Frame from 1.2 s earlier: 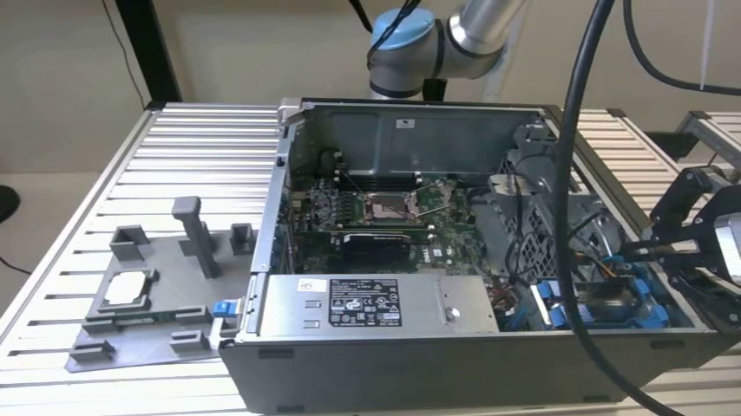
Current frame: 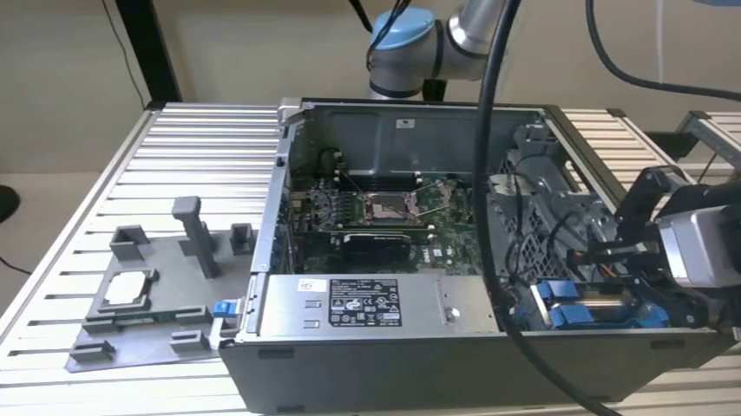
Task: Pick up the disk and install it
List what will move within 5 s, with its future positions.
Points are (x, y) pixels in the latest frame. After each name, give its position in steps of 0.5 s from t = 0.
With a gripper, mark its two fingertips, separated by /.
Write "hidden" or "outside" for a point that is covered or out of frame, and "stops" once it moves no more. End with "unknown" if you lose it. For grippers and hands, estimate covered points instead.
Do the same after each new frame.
gripper: (600, 250)/(600, 250) (595, 257)/(595, 257) (597, 272)/(597, 272) (601, 282)/(601, 282) (600, 273)/(600, 273) (605, 275)/(605, 275) (610, 271)/(610, 271) (616, 283)/(616, 283) (622, 294)/(622, 294) (620, 290)/(620, 290) (615, 277)/(615, 277)

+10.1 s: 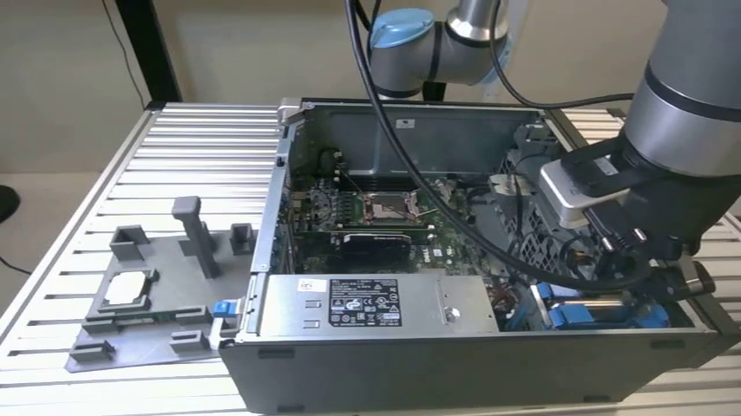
gripper: (611, 275)/(611, 275) (609, 275)/(609, 275) (608, 275)/(608, 275) (607, 277)/(607, 277) (606, 278)/(606, 278) (604, 280)/(604, 280) (602, 282)/(602, 282) (600, 284)/(600, 284) (600, 284)/(600, 284) (593, 268)/(612, 297) (588, 234)/(637, 308)

